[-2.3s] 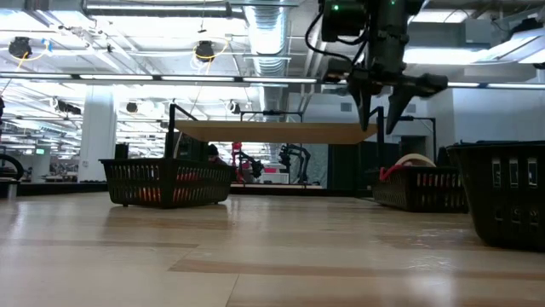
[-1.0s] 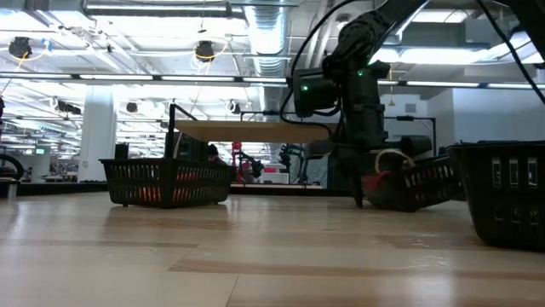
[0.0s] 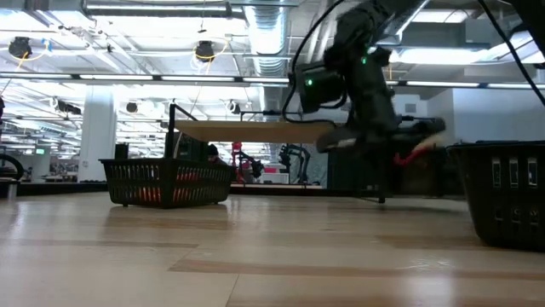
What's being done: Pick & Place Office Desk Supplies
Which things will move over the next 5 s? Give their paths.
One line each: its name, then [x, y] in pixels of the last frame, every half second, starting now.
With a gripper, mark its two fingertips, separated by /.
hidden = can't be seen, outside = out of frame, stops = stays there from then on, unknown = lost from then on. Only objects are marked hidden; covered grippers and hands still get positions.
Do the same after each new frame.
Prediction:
black basket with tape rolls: [419, 171] [417, 43] [381, 56] [360, 82] [346, 101] [342, 107] stops
black basket with orange items: [168, 182] [168, 182] [168, 182] [168, 182] [168, 182] [168, 182] [168, 182] [168, 182] [168, 182] [167, 181] [200, 114]
robot's left gripper: outside outside outside outside outside outside outside [142, 88]/[136, 80] [129, 165]/[134, 161] [136, 181]/[143, 177] [167, 120]/[167, 120]
robot's right gripper: [393, 197]/[393, 197] [373, 65]/[373, 65] [344, 68]/[344, 68] [313, 91]/[313, 91] [321, 104]/[321, 104] [311, 103]/[320, 106] [282, 51]/[290, 61] outside outside outside/[383, 3] outside/[382, 0]

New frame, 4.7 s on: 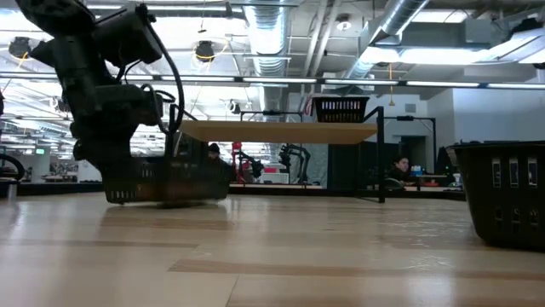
black basket with orange items: [166, 180] [215, 93] [228, 88] [223, 108] [220, 107] [218, 107] [218, 107] [211, 108] stops
robot's left gripper: [129, 190]/[132, 187] [192, 80]/[192, 80] [206, 95]/[206, 95] [201, 112]/[203, 112] [193, 98]/[204, 95] [238, 63]/[243, 57] [220, 112]/[226, 110] [202, 115]/[208, 115] [216, 105]/[219, 105] [209, 1]/outside outside
robot's right gripper: outside outside/[379, 4] [314, 21]/[331, 30] [312, 15]/[325, 25] [314, 9]/[327, 20] [315, 6]/[328, 17] [316, 2]/[331, 13] [316, 4]/[330, 15] [316, 4]/[330, 15] outside outside

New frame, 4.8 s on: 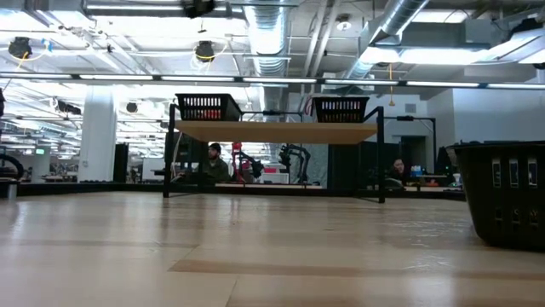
black basket with dark contents: [518, 195] [518, 195] [518, 195] [518, 195] [519, 195] [521, 195] [495, 176] [426, 127] [358, 78] [294, 60] [276, 89]
robot's left gripper: outside [305, 87]/[312, 71] [385, 64]/[398, 30] [449, 95]/[468, 61] [431, 160]/[453, 136] [447, 181]/[473, 155] [446, 181]/[464, 164] [434, 159]/[435, 158] [338, 75]/[338, 75] [274, 34]/[274, 34] [257, 72]/[257, 72]

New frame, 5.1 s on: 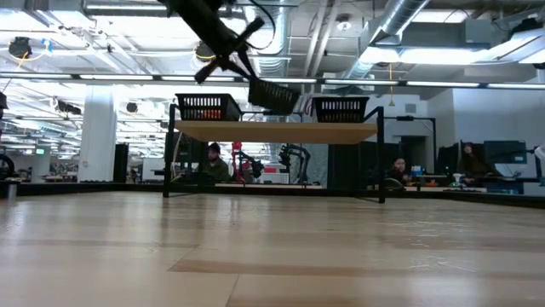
black basket with dark contents: [274, 96] [279, 107] stops
robot's left gripper: [257, 79]/[257, 79] [256, 102]/[261, 98] outside outside outside [165, 53]/[163, 44] [160, 73]/[158, 63] [160, 66]/[157, 57] [160, 66]/[157, 57] [159, 60]/[160, 52] [157, 22]/[160, 25]
robot's right gripper: outside outside outside outside outside outside/[441, 22] [452, 21]/[443, 40] [446, 101]/[445, 116] [446, 103]/[445, 119] [438, 106]/[449, 115] [421, 84]/[428, 88]

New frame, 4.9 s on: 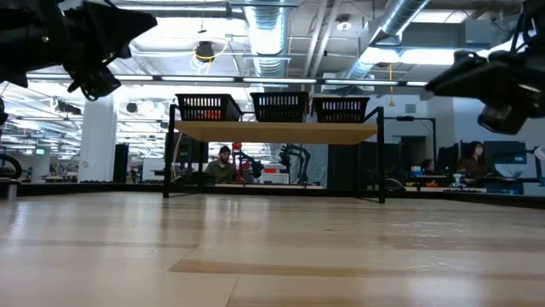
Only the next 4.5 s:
robot's left gripper: [156, 23]/[160, 25] [160, 32]/[163, 34] [161, 34]/[163, 34] [162, 92]/[159, 87] stops
robot's right gripper: [427, 93]/[435, 97] [413, 84]/[416, 89] [413, 85]/[415, 92] [417, 109]/[420, 116] stops

